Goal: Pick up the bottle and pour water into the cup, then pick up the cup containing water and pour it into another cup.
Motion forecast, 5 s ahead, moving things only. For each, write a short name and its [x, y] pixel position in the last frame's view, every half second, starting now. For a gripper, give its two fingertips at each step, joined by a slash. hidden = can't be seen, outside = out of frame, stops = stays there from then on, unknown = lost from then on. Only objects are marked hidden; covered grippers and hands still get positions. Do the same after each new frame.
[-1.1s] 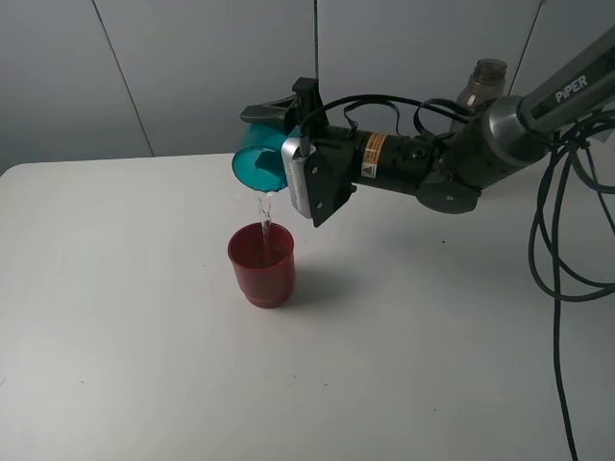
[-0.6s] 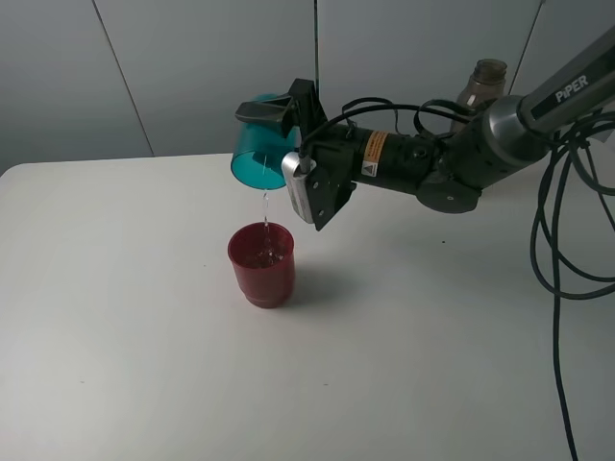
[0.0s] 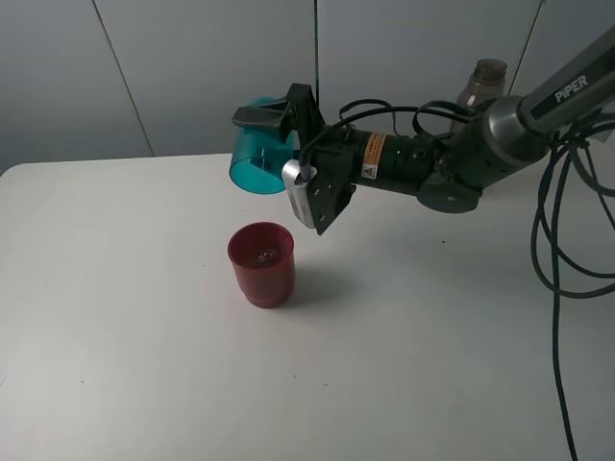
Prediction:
teal translucent cup: [261, 146] [278, 126] [310, 131] [327, 146] [333, 159] [339, 172] [341, 177] stops
black robot gripper: [255, 147]/[233, 119] [253, 146]/[269, 114] [282, 155]/[308, 126] [298, 167]/[325, 141] [302, 176]/[329, 152] [305, 185]/[334, 162] [309, 189]/[343, 164] [321, 201]/[366, 169] [366, 195]/[409, 158] [444, 152]/[478, 114] outside

